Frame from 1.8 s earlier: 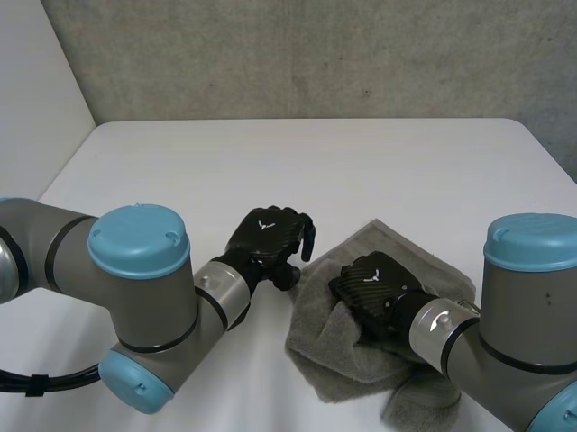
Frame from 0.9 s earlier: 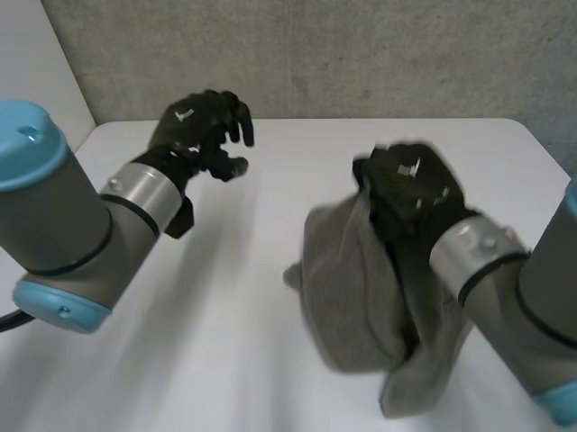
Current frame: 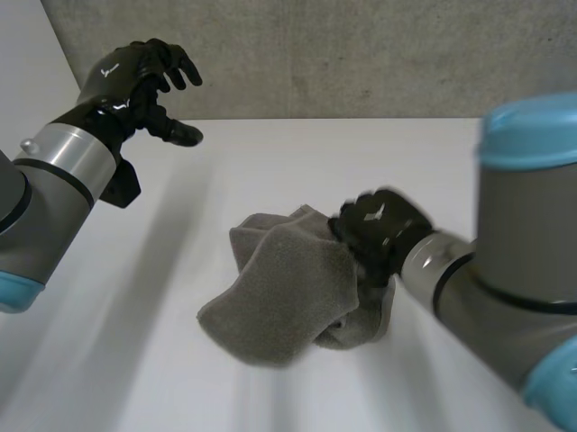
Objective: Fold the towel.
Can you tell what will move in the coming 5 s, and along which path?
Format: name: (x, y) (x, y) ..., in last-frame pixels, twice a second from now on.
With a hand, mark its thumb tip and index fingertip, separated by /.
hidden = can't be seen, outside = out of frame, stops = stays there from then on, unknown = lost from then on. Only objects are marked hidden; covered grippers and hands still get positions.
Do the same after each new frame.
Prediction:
gray towel: (300, 286) (300, 286) (305, 286) (270, 108) (284, 241) (279, 263) (279, 263) (285, 225) (302, 215) (308, 226) (303, 227)
left robot hand: (197, 138)/(197, 83) (212, 269)/(214, 196) (228, 333)/(232, 293) (182, 88)/(182, 56) (209, 232)/(216, 209) (215, 299)/(226, 277) (209, 305)/(220, 282) (192, 239)/(205, 213) (181, 161)/(194, 131) (185, 169)/(197, 140) (194, 217)/(204, 194)
right robot hand: (359, 261)/(334, 232) (330, 265)/(292, 222) (307, 267)/(278, 243) (393, 31)/(380, 16) (347, 245)/(325, 218) (375, 238)/(330, 163) (366, 261)/(333, 225) (383, 200)/(360, 174) (410, 148)/(388, 116) (407, 172)/(383, 140) (386, 219)/(364, 191)

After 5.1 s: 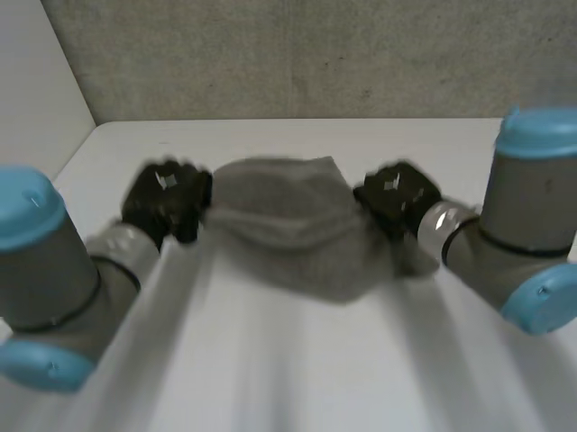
gray towel: (302, 227) (316, 247) (316, 247) (323, 225) (351, 159) (349, 236) (347, 296) (344, 290) (370, 266) (336, 250) (308, 193)
left robot hand: (196, 227)/(206, 204) (218, 273)/(229, 253) (218, 274)/(229, 255) (204, 236)/(217, 210) (161, 121)/(182, 76) (210, 253)/(237, 185) (252, 360)/(282, 280) (262, 368)/(282, 322) (242, 286)/(256, 258) (198, 209)/(208, 184) (163, 125)/(169, 100)
right robot hand: (382, 229)/(361, 201) (411, 266)/(374, 207) (401, 268)/(365, 226) (408, 221)/(386, 199) (478, 72)/(456, 39) (459, 141)/(437, 111) (443, 197)/(422, 170) (442, 203)/(421, 176) (464, 176)/(444, 148) (464, 166)/(441, 141) (455, 140)/(433, 113)

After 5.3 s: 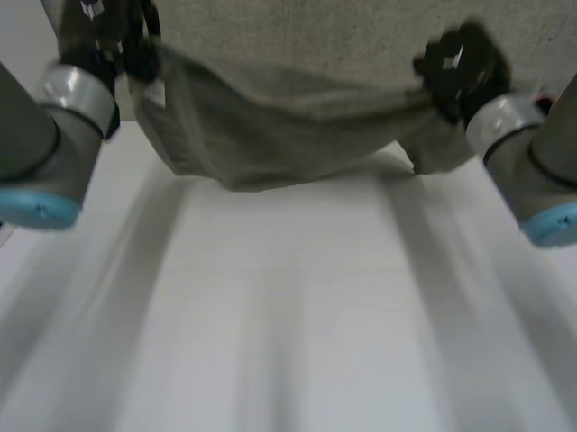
gray towel: (298, 121) (312, 219) (313, 252) (301, 228) (298, 119) (302, 220) (303, 232) (307, 222) (312, 213) (315, 209) (313, 229)
left robot hand: (151, 68)/(156, 41) (144, 221)/(151, 197) (110, 217)/(119, 188) (129, 168)/(137, 149) (99, 43)/(105, 35) (141, 204)/(151, 183) (134, 225)/(144, 205) (116, 210)/(125, 188) (97, 195)/(107, 172) (89, 186)/(98, 162) (124, 197)/(131, 177)
right robot hand: (444, 110)/(422, 77) (442, 236)/(418, 209) (461, 237)/(432, 207) (445, 198)/(422, 179) (459, 62)/(444, 46) (404, 259)/(379, 231) (415, 268)/(382, 228) (461, 244)/(432, 208) (506, 221)/(481, 188) (535, 202)/(514, 172) (497, 202)/(478, 175)

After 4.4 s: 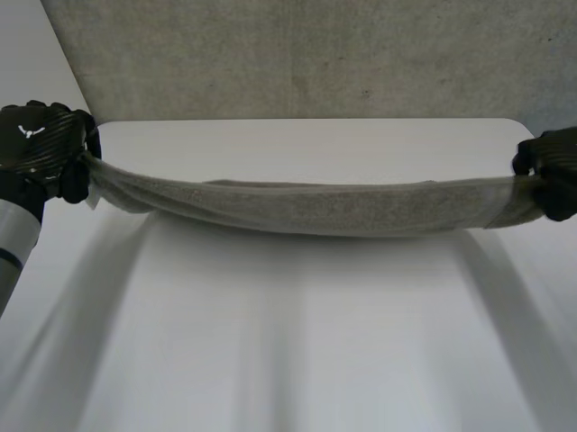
gray towel: (316, 205) (313, 225) (310, 241) (307, 243) (303, 244) (334, 247) (369, 252) (340, 255) (329, 257) (323, 254) (307, 247)
left robot hand: (82, 184)/(92, 159) (117, 195)/(125, 174) (145, 209)/(152, 185) (150, 232)/(160, 181) (155, 255)/(167, 176) (155, 259)/(167, 167) (151, 240)/(162, 143) (171, 216)/(183, 115) (231, 235)/(250, 142) (257, 260)/(274, 176) (221, 247)/(225, 159)
right robot hand: (543, 202)/(521, 172) (505, 202)/(485, 174) (475, 209)/(456, 181) (477, 241)/(456, 201) (480, 273)/(456, 222) (519, 268)/(503, 236) (483, 231)/(468, 205) (347, 226)/(315, 187) (380, 276)/(343, 228) (390, 286)/(366, 255) (290, 241)/(269, 220)

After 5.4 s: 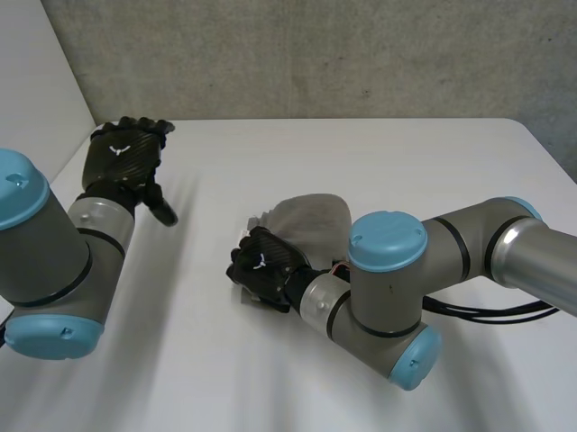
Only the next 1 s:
left robot hand: (172, 221)/(171, 127) (255, 206)/(264, 105) (290, 289)/(300, 216)
right robot hand: (257, 299)/(232, 274) (358, 242)/(334, 164) (349, 283)/(330, 218)

